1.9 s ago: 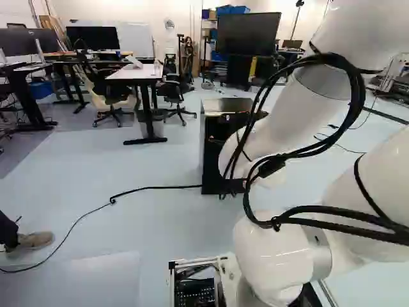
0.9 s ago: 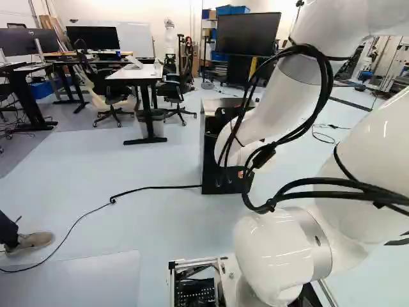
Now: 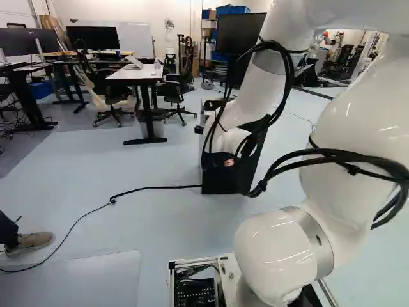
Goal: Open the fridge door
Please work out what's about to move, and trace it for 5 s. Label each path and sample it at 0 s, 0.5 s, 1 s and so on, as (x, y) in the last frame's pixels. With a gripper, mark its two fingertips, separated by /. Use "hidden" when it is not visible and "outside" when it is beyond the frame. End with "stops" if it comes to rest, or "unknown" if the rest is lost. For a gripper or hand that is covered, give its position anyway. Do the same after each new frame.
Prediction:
robot gripper: (212, 123)/(236, 123) (206, 118)/(229, 120) (201, 113)/(221, 118) (200, 111)/(218, 117) (199, 108)/(215, 116) (198, 106)/(212, 116) (200, 108)/(213, 119) (202, 111)/(213, 122) (203, 112)/(214, 124) stops

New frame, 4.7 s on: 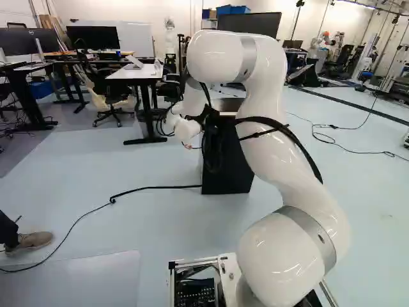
robot gripper: (205, 112)/(215, 123) (207, 111)/(217, 123) (208, 111)/(218, 122) (209, 110)/(219, 122) (212, 112)/(219, 122) (214, 114)/(218, 120) (215, 115)/(218, 120) (215, 115)/(218, 119) (215, 115)/(218, 119) (217, 116)/(220, 120) (218, 117)/(221, 121)

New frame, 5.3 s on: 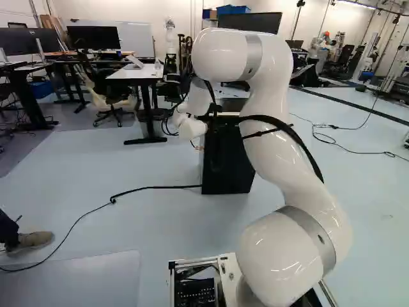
black mini fridge door: (231, 154) (231, 154) (231, 154) (231, 154) (231, 154) (233, 156) (236, 160) (239, 164) (245, 169) (251, 172) (260, 173)
long black cable: (112, 201) (112, 201) (112, 201) (112, 201) (112, 201) (113, 200) (115, 199) (115, 199) (115, 200) (116, 200) (121, 204)
robot gripper: (218, 117)/(220, 121) (213, 118)/(215, 122) (211, 116)/(213, 120) (212, 115)/(214, 119) (214, 115)/(217, 119) (219, 117)/(222, 120) (227, 120)/(229, 124) (235, 124)/(237, 128) (245, 129)/(247, 133) (254, 132)/(257, 136) (268, 136)/(271, 140)

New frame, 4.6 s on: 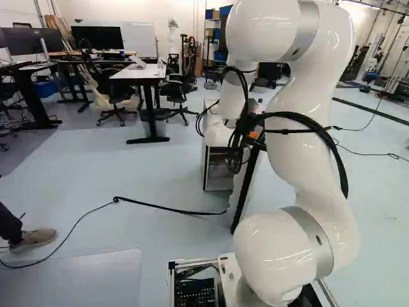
black mini fridge door: (252, 172) (262, 173) (273, 175) (275, 175) (277, 175) (279, 175) (284, 174) (290, 173) stops
long black cable: (116, 200) (122, 205) (128, 210) (130, 212) (132, 214) (134, 216) (139, 221) (145, 226) (149, 231) stops
robot gripper: (256, 133)/(259, 137) (271, 137)/(274, 141) (286, 141)/(288, 145) (289, 140)/(292, 143) (292, 139)/(295, 142) (296, 138)/(298, 141) (302, 135)/(305, 139) (309, 132)/(311, 136) (313, 131)/(315, 135) (308, 133)/(310, 137) (302, 135)/(305, 138)

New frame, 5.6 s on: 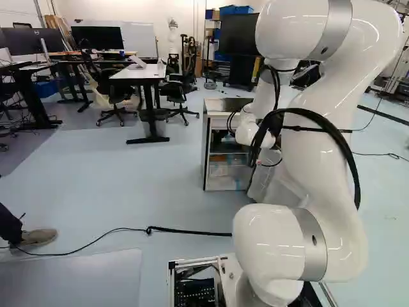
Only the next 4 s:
robot gripper: (293, 137)/(296, 141) (286, 137)/(288, 141) (284, 136)/(286, 140) (279, 134)/(282, 138) (270, 132)/(274, 135) (261, 131)/(266, 133) (254, 132)/(259, 133) (248, 134)/(253, 134) (246, 137)/(251, 137)

